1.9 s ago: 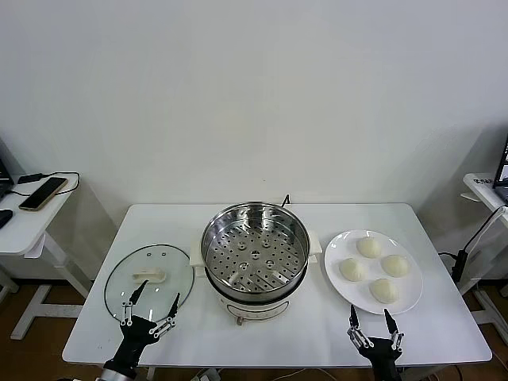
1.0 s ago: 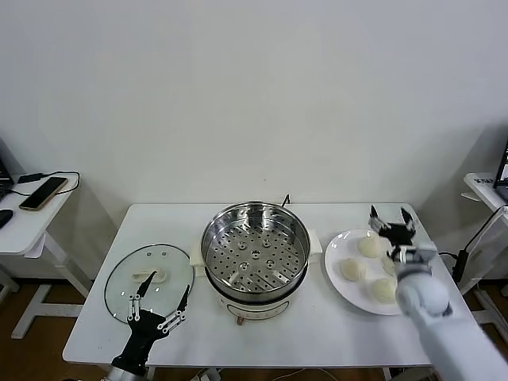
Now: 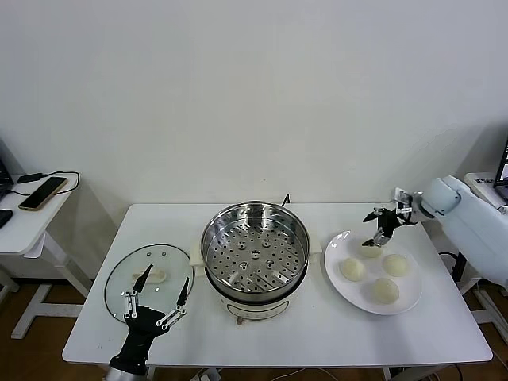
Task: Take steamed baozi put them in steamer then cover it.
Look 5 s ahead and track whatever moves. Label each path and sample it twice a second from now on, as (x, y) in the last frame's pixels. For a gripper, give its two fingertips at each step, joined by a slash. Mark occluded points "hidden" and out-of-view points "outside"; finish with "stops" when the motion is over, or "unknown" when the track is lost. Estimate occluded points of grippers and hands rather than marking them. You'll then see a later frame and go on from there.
white baozi: (369, 247) (369, 247) (369, 246) (360, 230) (328, 205) (282, 208) (262, 225) (255, 231) stops
robot's left gripper: (150, 265)/(188, 277) (147, 265)/(186, 277) (145, 263)/(184, 275) (145, 259)/(185, 271) (142, 257)/(184, 268) (140, 254)/(182, 265) (138, 252)/(181, 263) (136, 252)/(179, 263) (139, 249)/(182, 261) stops
robot's right gripper: (370, 225)/(371, 249) (373, 231)/(378, 255) (372, 235)/(376, 254) (364, 216)/(370, 235) (310, 181)/(329, 199) (263, 209)/(288, 216) (251, 224)/(274, 228) (244, 223)/(273, 228) (295, 192)/(317, 214) (352, 228)/(364, 254) (358, 254)/(367, 280)

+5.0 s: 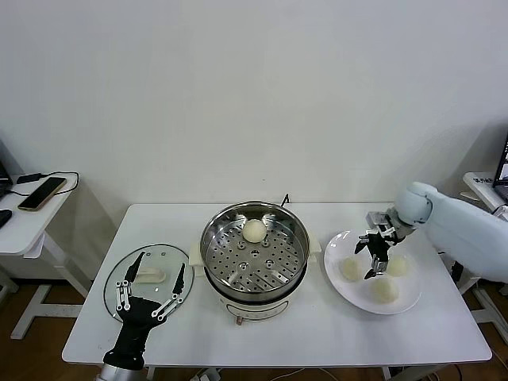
white baozi: (353, 269) (353, 269) (350, 254) (328, 216) (264, 222) (234, 243) (229, 256) stops
robot's right gripper: (358, 254)/(367, 280) (350, 256)/(358, 281) (350, 249)/(358, 269) (314, 203)/(326, 222) (255, 220)/(267, 240) (232, 237)/(241, 257) (226, 246)/(235, 269) (238, 231)/(250, 258) (324, 213)/(337, 240) (374, 252)/(387, 279) (384, 274)/(398, 301)

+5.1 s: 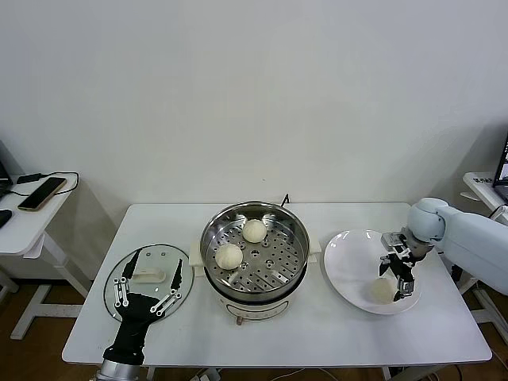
white baozi: (385, 291) (385, 291) (371, 245) (308, 235) (273, 252) (265, 273) (264, 278) stops
robot's right gripper: (384, 275)/(398, 302) (385, 278)/(396, 301) (361, 228)/(377, 248) (287, 216)/(313, 227) (258, 256)/(286, 257) (252, 277)/(280, 273) (249, 271)/(282, 265) (285, 213)/(314, 229) (369, 216)/(383, 241) (396, 245)/(405, 271) (396, 252)/(403, 277)

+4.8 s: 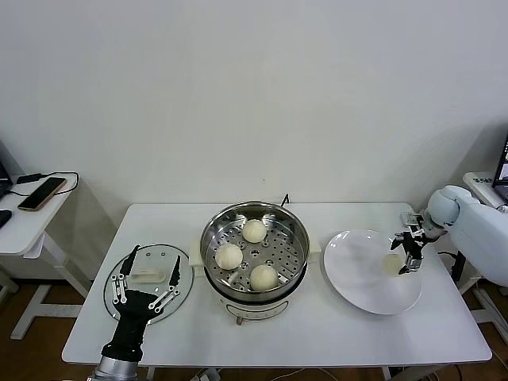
white baozi: (395, 265) (395, 265) (367, 237) (334, 218) (289, 231) (282, 243) (285, 246) stops
robot's left gripper: (136, 246)/(179, 256) (135, 246)/(178, 256) (138, 243)/(181, 254) (139, 242)/(182, 253) (136, 241)/(180, 252) (133, 241)/(177, 251) (133, 241)/(176, 251) (132, 240)/(176, 250) (134, 237)/(177, 248) (133, 232)/(174, 245) (133, 247)/(151, 265)
robot's right gripper: (396, 249)/(404, 274) (399, 254)/(404, 275) (393, 230)/(400, 250) (327, 206)/(337, 226) (286, 222)/(297, 241) (283, 234)/(294, 252) (284, 234)/(297, 255) (262, 225)/(276, 251) (238, 143)/(229, 175) (345, 128)/(313, 139) (399, 201)/(365, 199)

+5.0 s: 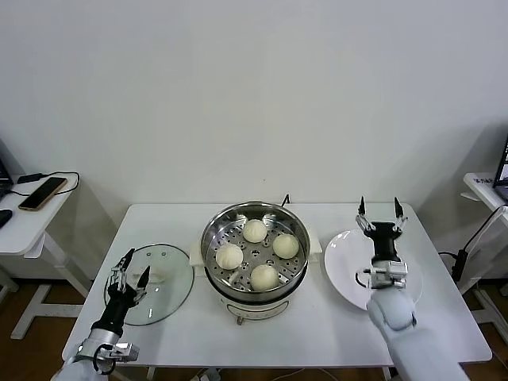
glass lid with white handle: (149, 284) (149, 284) (149, 284) (149, 284) (145, 278) (138, 269) (143, 243) (183, 222) (231, 238) (246, 245) (250, 245)
robot's left gripper: (133, 247)/(151, 265) (135, 260)/(143, 278) (140, 258)/(148, 275) (146, 251)/(153, 268) (149, 252)/(153, 262) (146, 255)/(148, 257) (128, 214)/(130, 216) (179, 182)/(181, 185) (236, 203)/(236, 206) (249, 209)/(250, 212) (258, 209)/(258, 212)
robot's right gripper: (399, 201)/(365, 199) (404, 236)/(371, 233) (405, 247)/(372, 243) (404, 250)/(370, 246) (403, 251)/(369, 248) (402, 251)/(369, 247) (403, 248)/(369, 245) (401, 249)/(368, 245) (403, 250)/(370, 246) (403, 248)/(370, 244) (403, 246)/(370, 241)

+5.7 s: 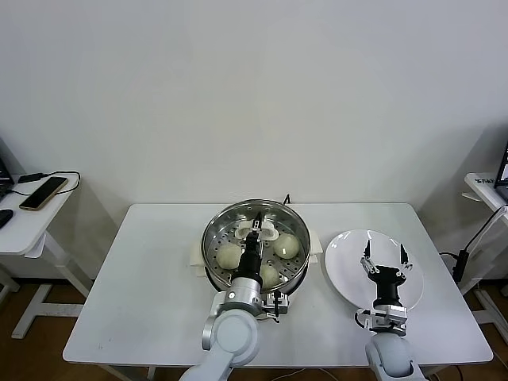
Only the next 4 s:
robot's left gripper: (260, 212)/(260, 215) (260, 213)/(260, 217) (261, 214)/(261, 217) (261, 208)/(262, 220) (259, 206)/(261, 229) (243, 208)/(251, 232) (185, 191)/(215, 209) (153, 206)/(188, 215) (145, 220)/(180, 226)
robot's right gripper: (404, 245)/(371, 241) (404, 245)/(371, 240) (404, 244)/(371, 240) (405, 244)/(372, 240) (404, 242)/(370, 237) (403, 242)/(370, 238) (391, 250)/(359, 247) (388, 259)/(357, 256) (390, 263)/(360, 260)

